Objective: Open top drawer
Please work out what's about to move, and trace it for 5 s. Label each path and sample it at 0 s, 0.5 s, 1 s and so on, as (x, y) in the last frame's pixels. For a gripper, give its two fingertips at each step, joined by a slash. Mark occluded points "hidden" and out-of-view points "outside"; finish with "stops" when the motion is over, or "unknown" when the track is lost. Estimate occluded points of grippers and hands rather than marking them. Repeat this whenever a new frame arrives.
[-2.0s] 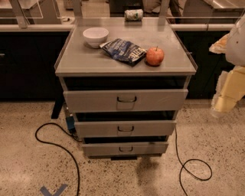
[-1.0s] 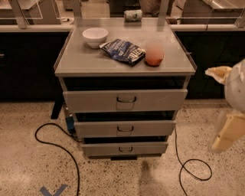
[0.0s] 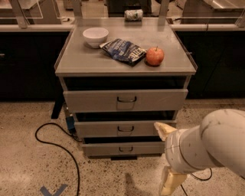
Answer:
robot gripper: (155, 124)/(163, 194) (155, 120)/(161, 187) (157, 106)/(158, 160) (162, 81)/(158, 129) (165, 76)/(160, 122) (169, 76)/(163, 119) (173, 77)/(168, 113) (174, 79)/(167, 116) (169, 86)/(163, 125) (168, 85)/(162, 124) (168, 77)/(163, 113)

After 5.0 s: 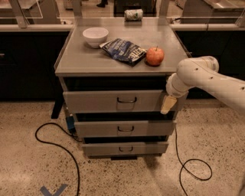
robot gripper: (168, 77)/(163, 113) (167, 81)/(162, 106) (164, 88)/(162, 97) (164, 88)/(162, 97) (164, 88)/(162, 98) (164, 90)/(164, 98) (164, 90)/(164, 97) (162, 90)/(161, 95) (160, 90)/(158, 93) (161, 88)/(157, 96) (163, 82)/(153, 102)

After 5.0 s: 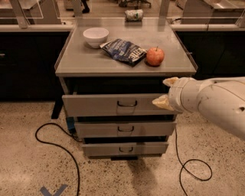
robot gripper: (163, 82)/(153, 102) (174, 70)/(150, 115) (176, 69)/(150, 118) (176, 74)/(157, 122) (175, 78)/(163, 125) (163, 79)/(153, 122) (151, 79)/(143, 120) (148, 81)/(140, 118) (144, 83)/(137, 117) (142, 87)/(135, 116) (140, 91)/(136, 115)

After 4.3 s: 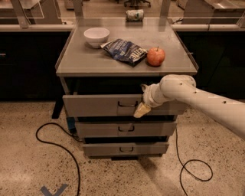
grey drawer with black handle: (125, 98) (125, 100) (125, 101) (126, 102) stops
robot gripper: (142, 85)/(135, 116) (141, 90)/(136, 115) (139, 94)/(137, 114) (139, 97)/(137, 113) stops

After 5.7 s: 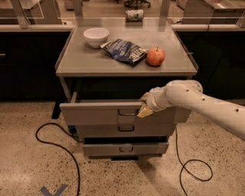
grey drawer with black handle: (126, 105) (126, 106) (126, 107) (126, 108) (126, 109) (126, 112) (126, 114) (126, 116) stops
robot gripper: (140, 100)/(138, 116) (140, 101)/(138, 117) (140, 103)/(138, 119) (140, 105)/(138, 121) (141, 108)/(139, 124) (142, 111)/(139, 128) (142, 114)/(140, 132) (143, 118)/(141, 136) (144, 118)/(141, 136) (146, 118)/(142, 135) (147, 119)/(143, 136)

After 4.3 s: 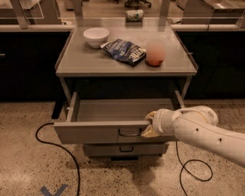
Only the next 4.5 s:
grey drawer with black handle: (126, 116) (126, 117) (126, 117) (126, 118) (126, 118) (126, 118) (126, 119) (126, 121) stops
robot gripper: (145, 118)/(142, 135) (146, 119)/(143, 136) (147, 119)/(144, 136) (149, 120)/(145, 137) (150, 120)/(147, 137) (151, 120)/(147, 136) (153, 122)/(149, 138) (155, 126)/(152, 141) (156, 127)/(153, 142) (158, 129)/(154, 144)

